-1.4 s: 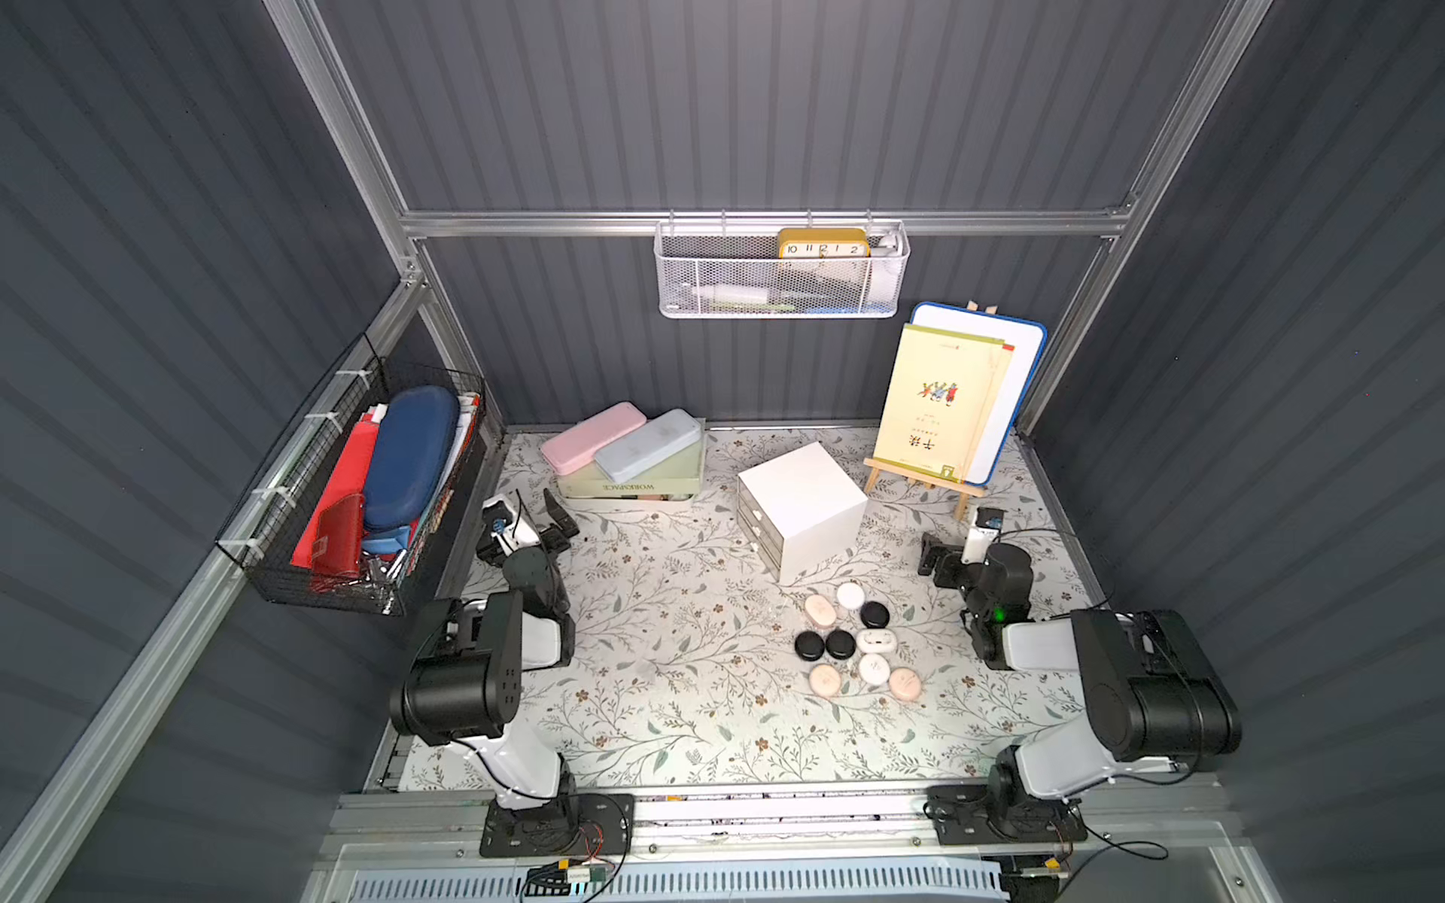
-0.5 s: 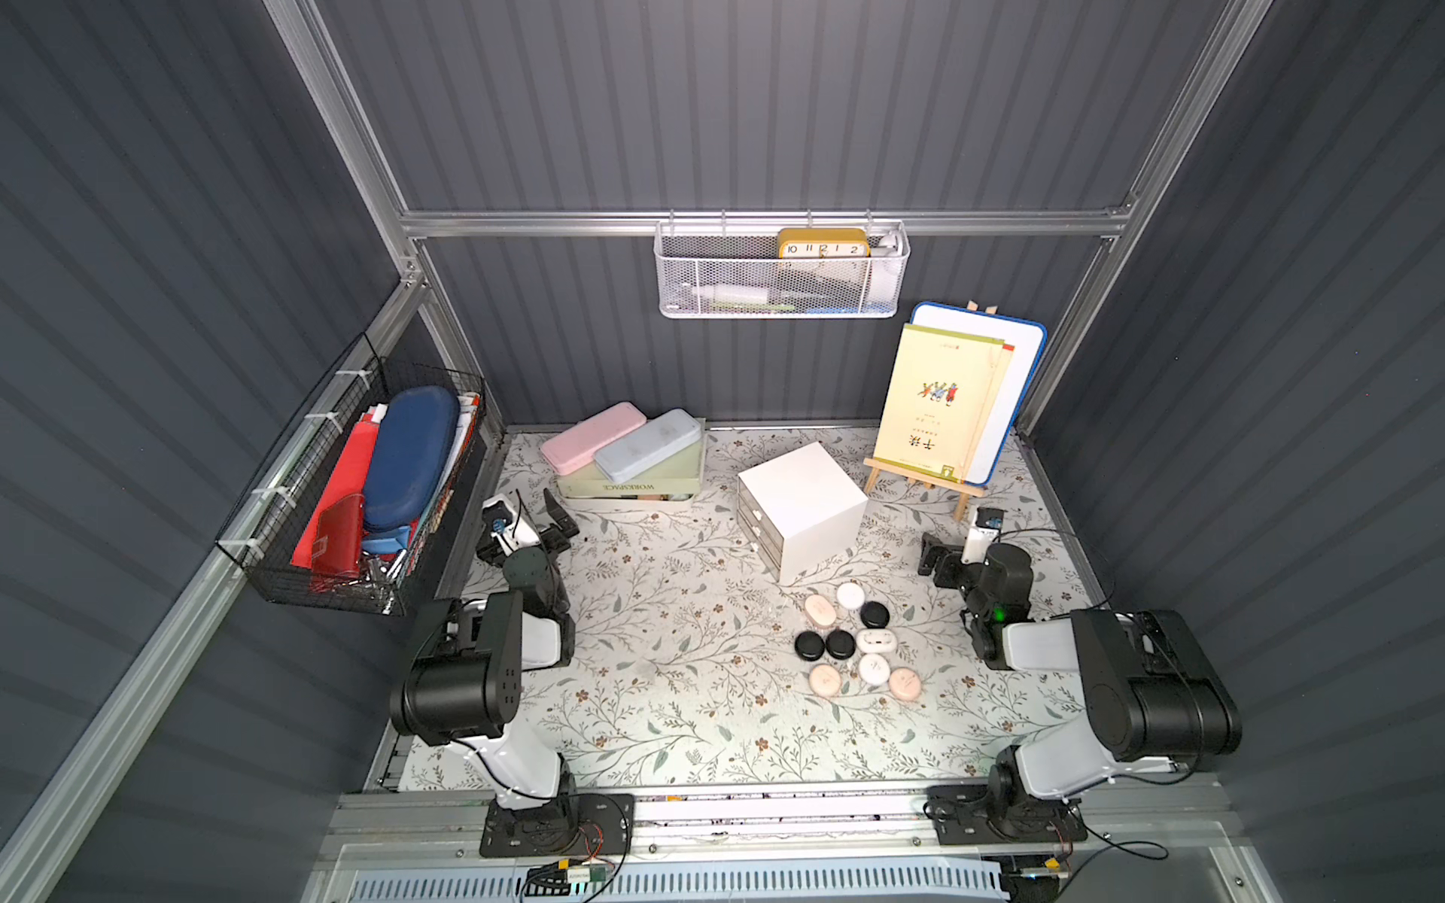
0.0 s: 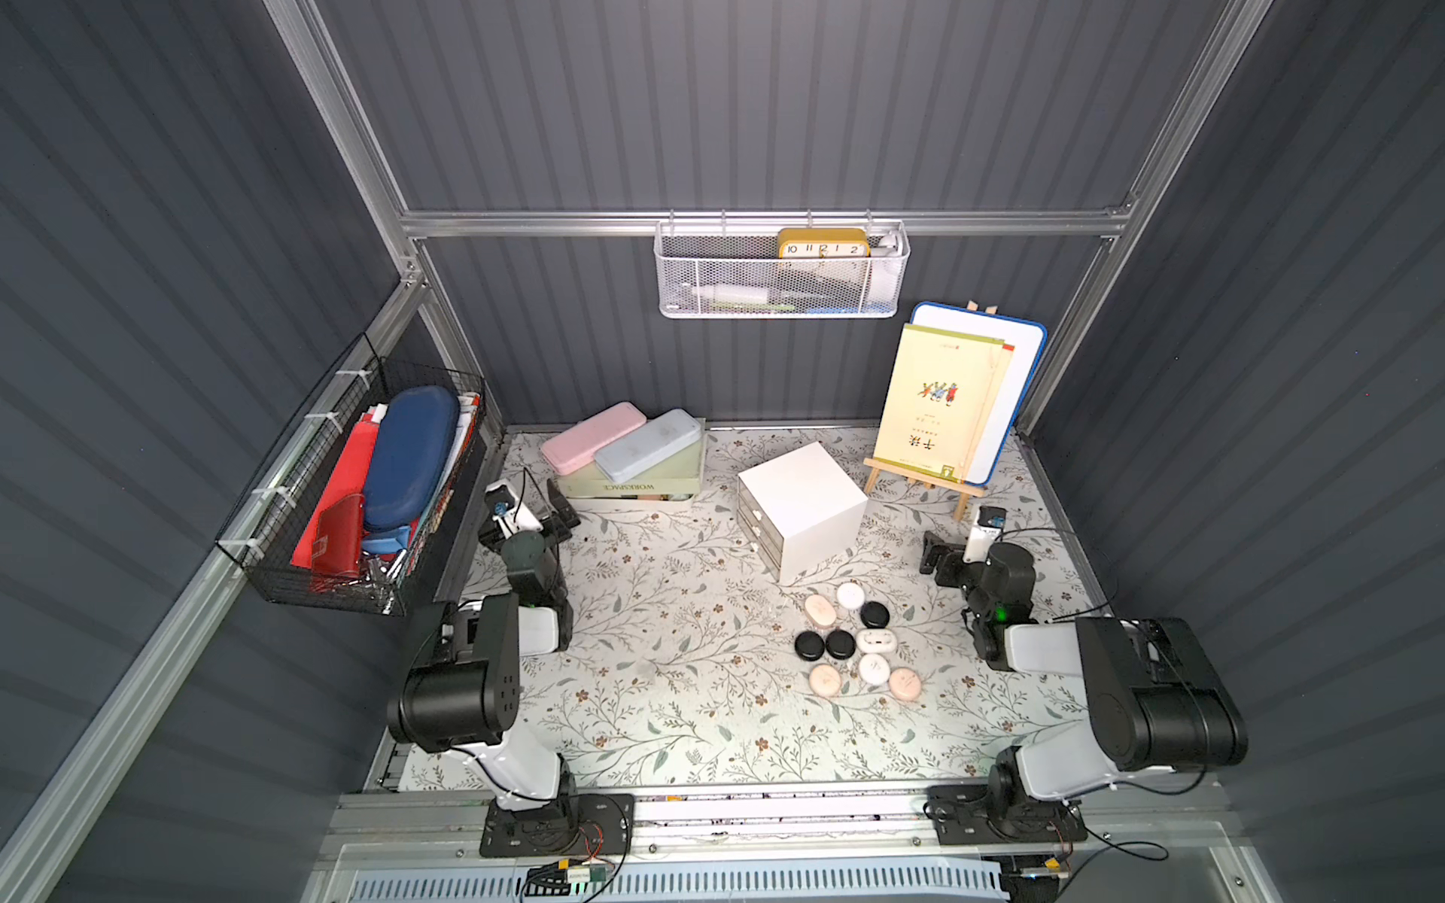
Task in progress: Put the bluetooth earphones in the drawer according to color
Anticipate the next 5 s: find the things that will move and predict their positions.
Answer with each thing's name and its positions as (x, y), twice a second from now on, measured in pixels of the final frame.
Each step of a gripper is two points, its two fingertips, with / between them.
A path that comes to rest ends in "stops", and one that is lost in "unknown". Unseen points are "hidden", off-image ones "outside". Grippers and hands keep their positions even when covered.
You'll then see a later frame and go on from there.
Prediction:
robot's left gripper: (501, 504)/(554, 482) (516, 396)/(577, 389) (635, 363)/(687, 381) (705, 387)/(741, 409) (737, 412)/(763, 433) (752, 438)/(767, 453) (755, 456)/(770, 471) (760, 466)/(774, 480) (761, 473)/(775, 487) (759, 484)/(774, 498) (757, 497)/(773, 510)
robot's right gripper: (930, 533)/(982, 535) (940, 518)/(990, 524) (902, 528)/(946, 533) (871, 526)/(909, 533) (855, 516)/(888, 527) (846, 507)/(878, 520) (843, 505)/(872, 519) (837, 499)/(862, 515) (834, 497)/(858, 513) (834, 494)/(858, 509) (829, 485)/(853, 500)

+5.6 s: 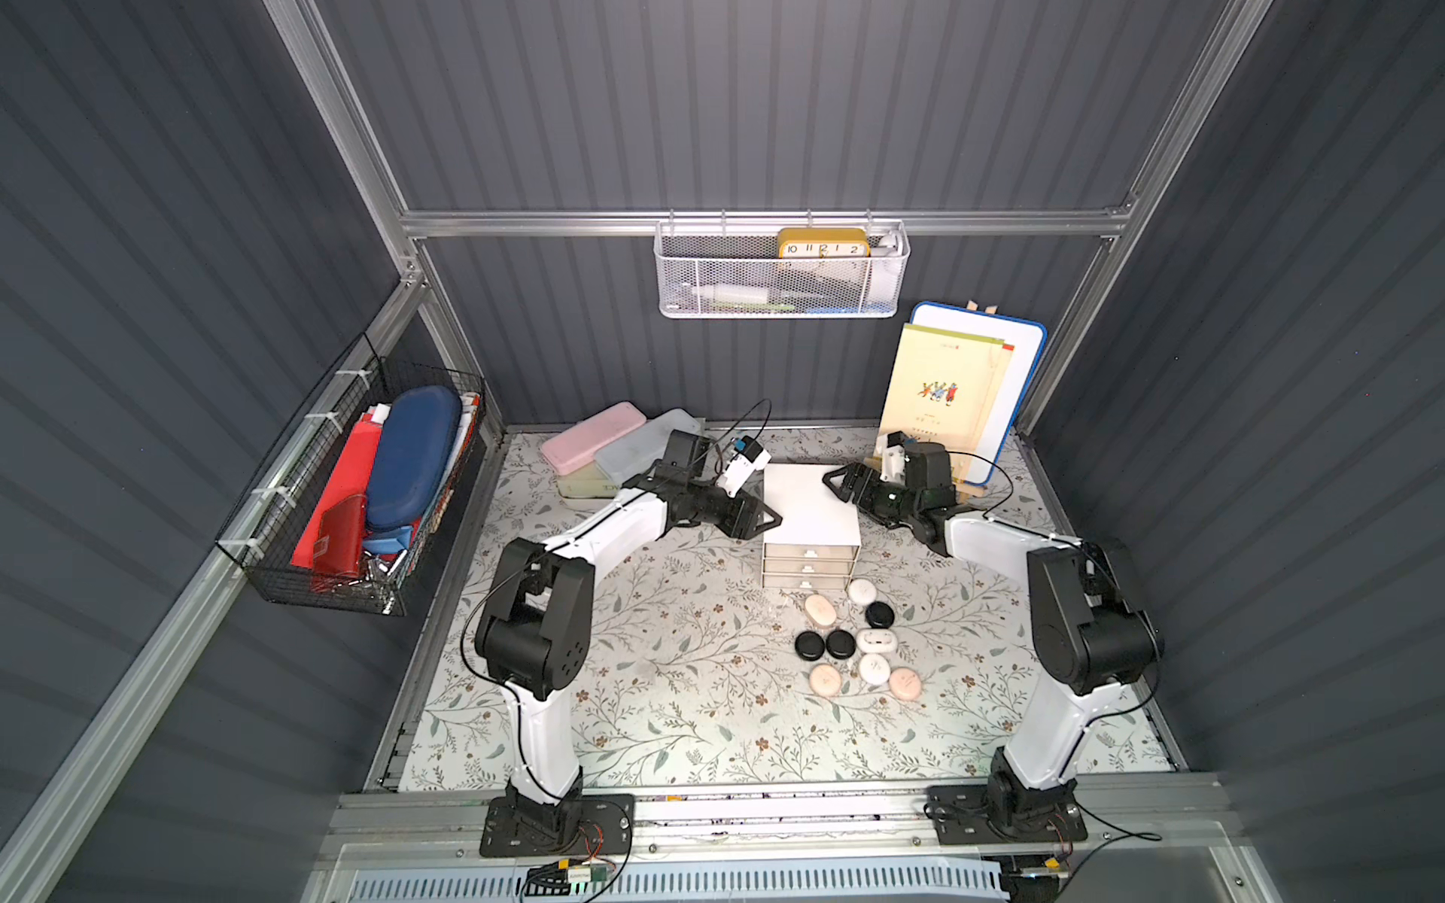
robot's left gripper: (765, 512)/(782, 525) (764, 518)/(784, 532) (775, 457)/(799, 480) (758, 421)/(783, 443) (770, 443)/(789, 462) (773, 453)/(789, 470) (774, 463)/(788, 479) (773, 475)/(787, 490) (764, 478)/(779, 494) (756, 477)/(772, 493) (740, 479)/(759, 494)
robot's right gripper: (825, 478)/(849, 490) (820, 478)/(844, 487) (829, 486)/(860, 488) (853, 532)/(886, 529) (855, 556)/(888, 552) (854, 565)/(885, 561) (849, 564)/(879, 561) (842, 561)/(869, 557) (835, 558)/(859, 553) (830, 554)/(853, 549) (819, 552)/(841, 547)

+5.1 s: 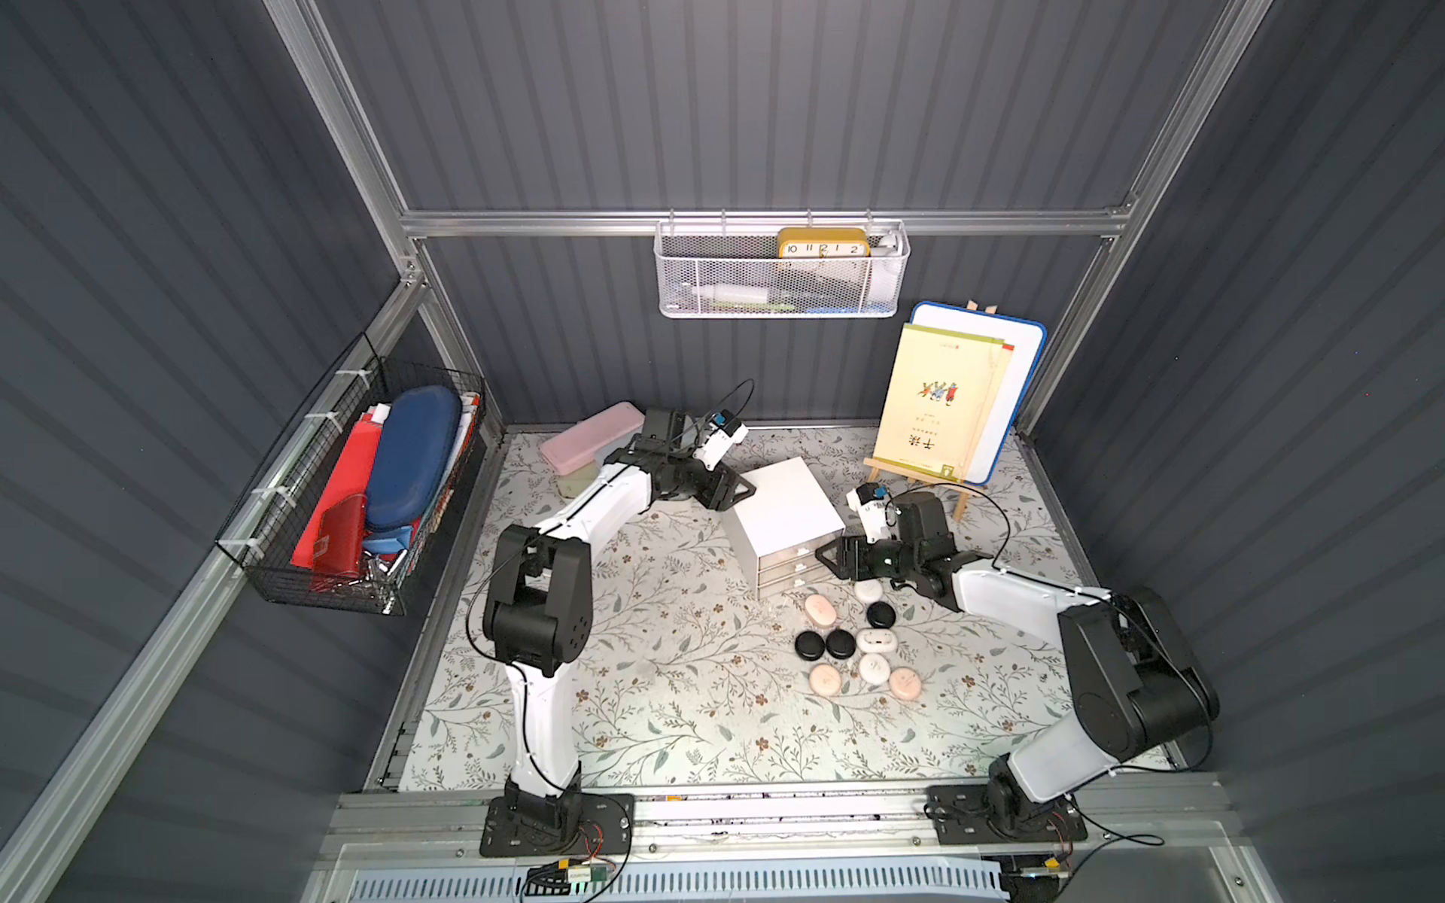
white drawer cabinet: (786, 521) (772, 524) (762, 524) (751, 525) stops
clear plastic drawer: (786, 512) (772, 515) (762, 515) (751, 516) stops
robot's left gripper: (738, 478)/(757, 494) (728, 477)/(749, 493) (729, 483)/(750, 499) (729, 499)/(749, 515) (718, 506)/(739, 521) (691, 463)/(715, 478) (687, 477)/(708, 489) (690, 481)/(711, 493) (688, 468)/(709, 480) (690, 476)/(710, 487) (686, 480)/(707, 490)
robot's right gripper: (817, 552)/(838, 546) (806, 553)/(827, 546) (779, 556)/(799, 549) (772, 552)/(791, 543) stops

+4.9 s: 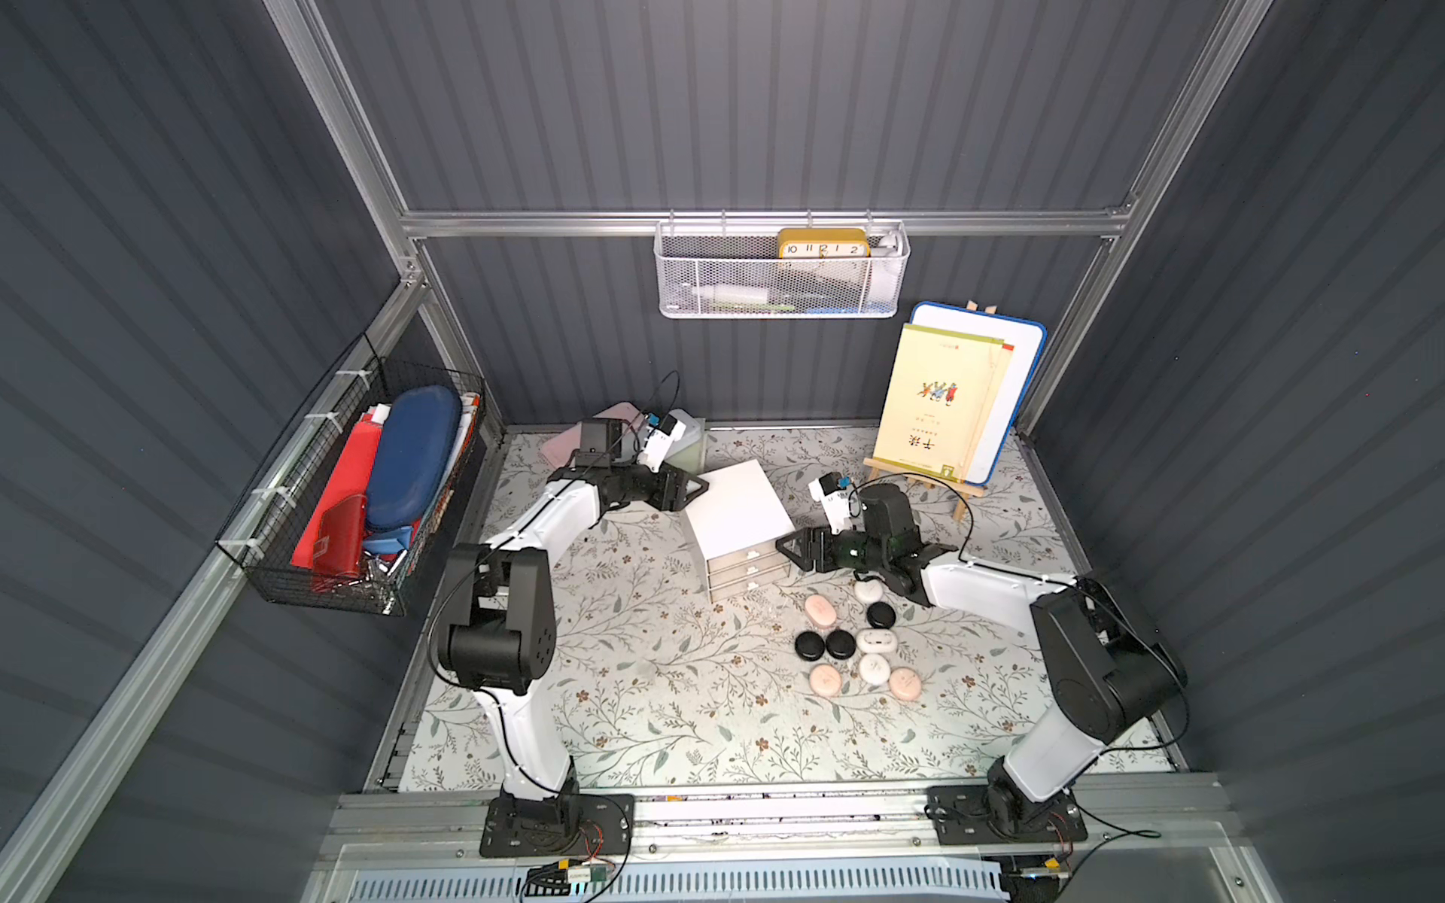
robot's left gripper: (686, 477)/(708, 488) (685, 486)/(705, 495) (683, 495)/(703, 503) (677, 505)/(698, 513) (672, 510)/(695, 516) (670, 510)/(694, 516) (656, 470)/(688, 477) (668, 447)/(715, 456) (703, 448)/(748, 456) (728, 472)/(733, 473) (734, 503)/(736, 504)

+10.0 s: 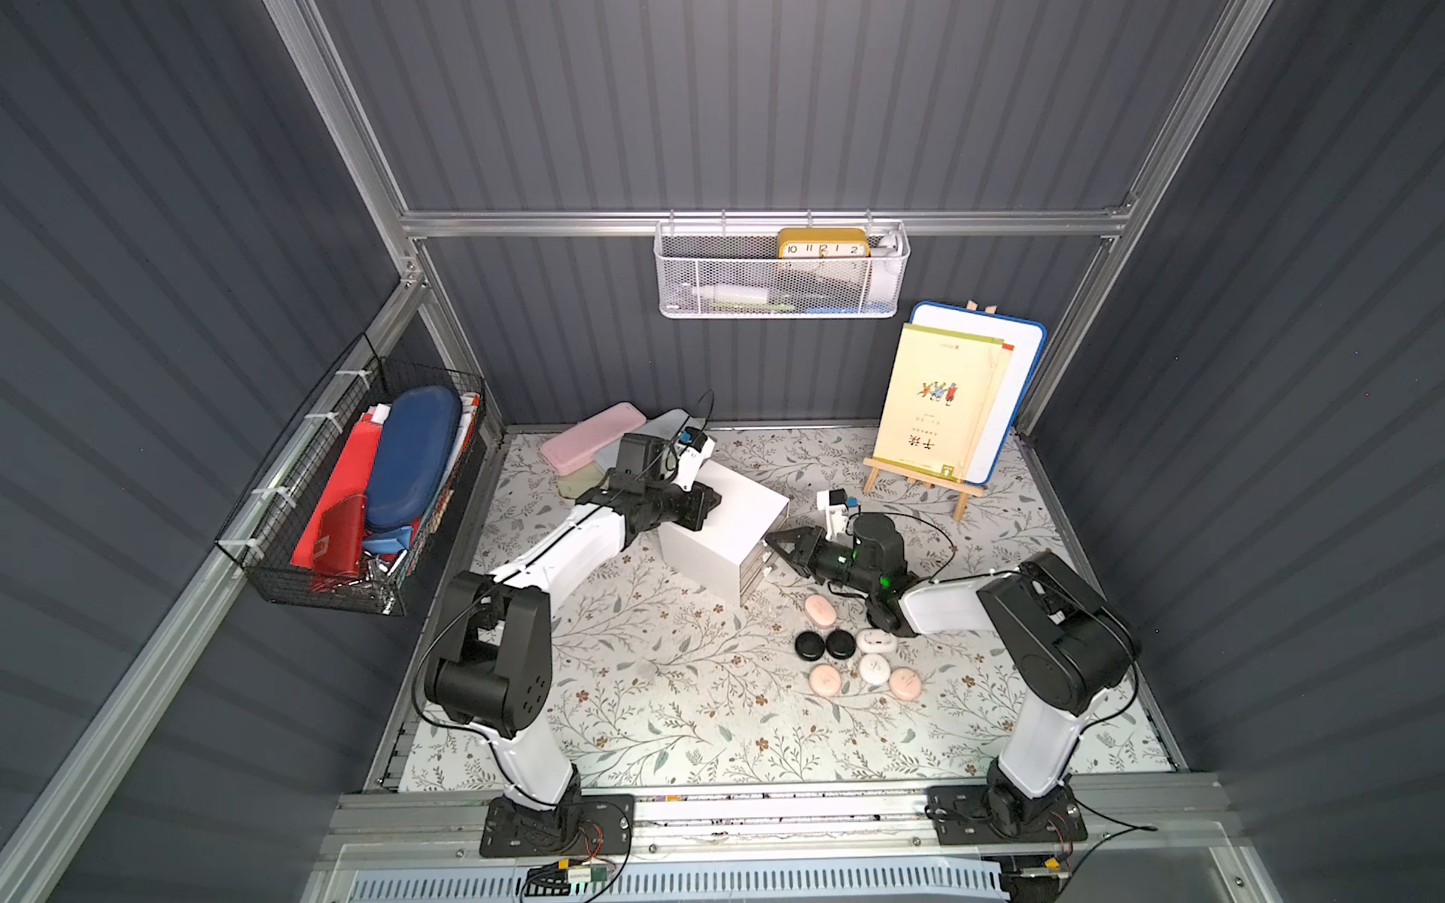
clear plastic drawer: (725, 521) (725, 521) (734, 526) (745, 533) (754, 537) stops
robot's left gripper: (718, 500)/(719, 501) (718, 500)/(719, 501) (718, 500)/(719, 501) (718, 500)/(719, 501) (718, 500)/(719, 501) (718, 500)/(719, 501) (718, 500)/(719, 501) (718, 500)/(719, 501) (716, 481)/(718, 482) (696, 421)/(742, 444) (702, 440)/(749, 465)
robot's right gripper: (767, 537)/(770, 539) (768, 537)/(769, 538) (776, 541)/(777, 542) (789, 548)/(790, 549) (796, 552)/(797, 553) (800, 555)/(801, 556) (802, 556)/(803, 557) (806, 569)/(806, 569) (832, 553)/(840, 556) (862, 573)/(896, 581) (856, 580)/(896, 584)

